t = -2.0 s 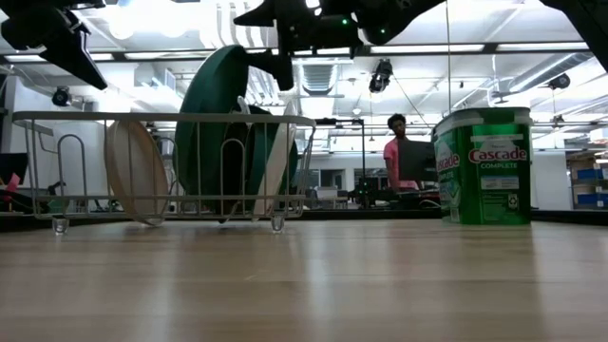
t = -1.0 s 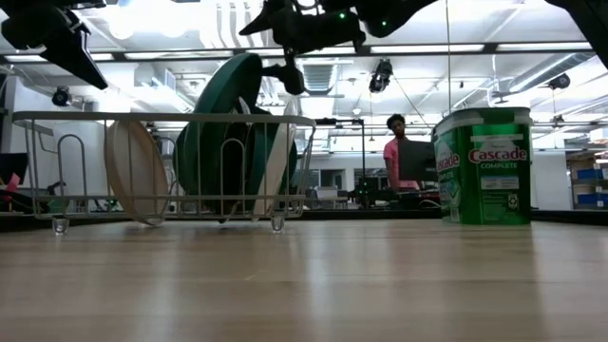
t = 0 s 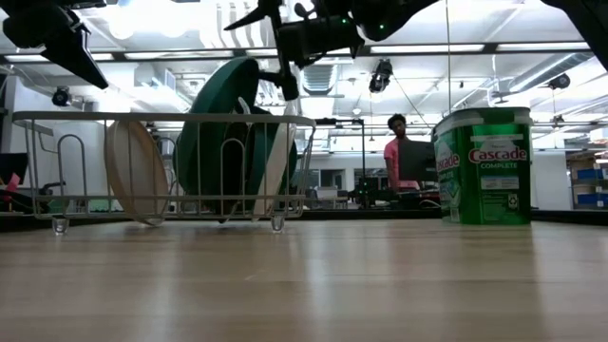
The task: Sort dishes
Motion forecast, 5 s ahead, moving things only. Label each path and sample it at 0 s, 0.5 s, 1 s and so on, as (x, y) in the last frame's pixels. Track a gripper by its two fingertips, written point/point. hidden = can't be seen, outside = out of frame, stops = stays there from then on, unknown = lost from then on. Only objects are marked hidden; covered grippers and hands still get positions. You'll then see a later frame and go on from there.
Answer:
large green plate: (218, 134) (217, 134) (220, 140) (220, 151) (220, 151) (220, 151) (216, 147) (211, 141) (221, 151) stops
robot's right gripper: (235, 72)/(225, 29) (241, 76)/(227, 37) (256, 96)/(237, 65) (275, 95)/(258, 65) (275, 86)/(275, 65) (276, 94)/(270, 77) (257, 87)/(254, 75) (244, 62)/(244, 54) (251, 72)/(251, 72) (278, 103)/(271, 89) (268, 109)/(259, 93)

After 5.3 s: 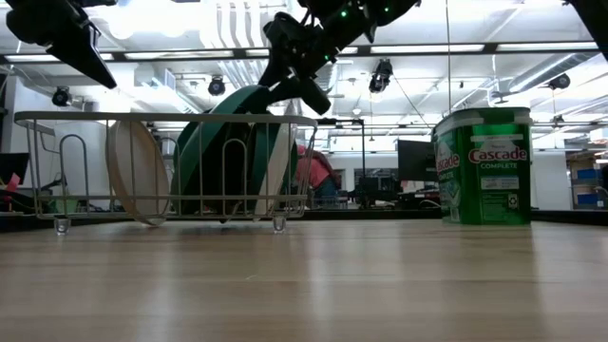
large green plate: (221, 151) (218, 140) (219, 117) (225, 107) (232, 113) (238, 118) (239, 109) (241, 60) (262, 2) (261, 0) (264, 6)
robot's left gripper: (114, 87)/(114, 87) (115, 89)/(115, 89) (115, 88)/(115, 88) (117, 88)/(117, 88) (117, 87)/(117, 87) (119, 86)/(119, 86) (119, 86)/(119, 86) (133, 67)/(133, 67) outside outside outside
robot's right gripper: (260, 103)/(255, 92) (254, 89)/(254, 88) (248, 66)/(248, 66) (232, 32)/(232, 32) (229, 16)/(229, 16) (228, 42)/(227, 41) (227, 35)/(226, 35) outside outside outside outside

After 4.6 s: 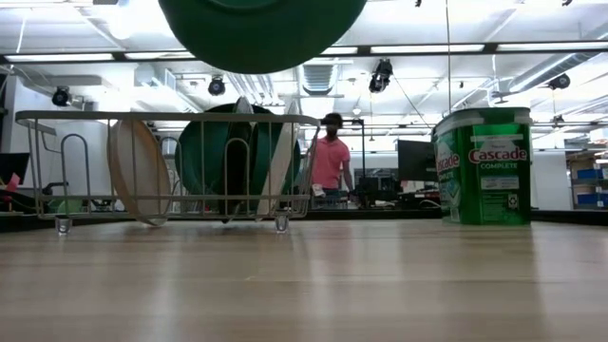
large green plate: (261, 0) (265, 8) (248, 0) hidden hidden hidden hidden hidden (282, 0) (266, 5) (251, 10)
robot's left gripper: outside outside outside outside outside outside outside outside outside/(230, 4) outside outside
robot's right gripper: outside outside outside outside outside outside outside outside/(325, 3) outside outside (294, 16)/(296, 18)

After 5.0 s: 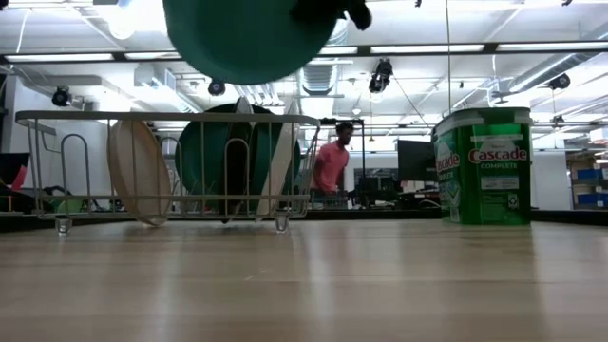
large green plate: (251, 10) (223, 27) (216, 55) (216, 80) (219, 86) (219, 87) (219, 85) (212, 102) (185, 108) (157, 115) (151, 116)
robot's right gripper: (294, 16)/(296, 18) (272, 38)/(274, 39) (264, 57)/(268, 60) (262, 56)/(271, 62) (261, 54)/(276, 64) (268, 40)/(287, 56) (268, 29)/(288, 47) (294, 35)/(309, 55) (307, 36)/(324, 57) (306, 34)/(318, 52) outside

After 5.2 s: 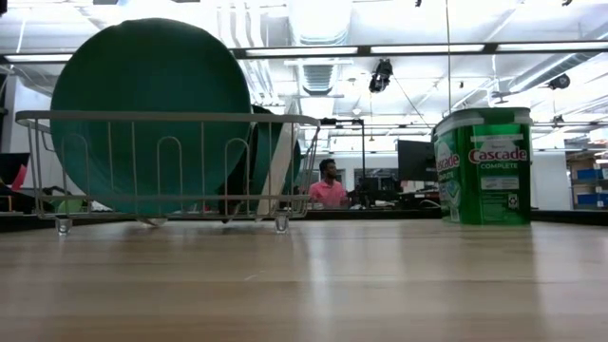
robot's left gripper: outside outside outside (118, 27)/(123, 26) (112, 45)/(112, 45) (109, 50)/(109, 50) (111, 54)/(111, 54) (111, 88)/(111, 88) (109, 92)/(109, 92) (106, 122)/(106, 122) (110, 126)/(110, 126)
robot's right gripper: outside outside outside (435, 30)/(433, 43) (448, 51)/(444, 60) (478, 22)/(468, 27) (491, 21)/(480, 27) (493, 14)/(481, 23) stops

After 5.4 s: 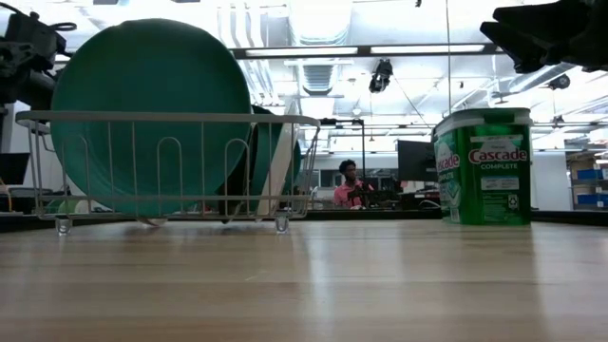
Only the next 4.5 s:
robot's right gripper: (493, 14)/(480, 27) (493, 10)/(481, 26) (497, 72)/(475, 81) (494, 81)/(472, 81) stops

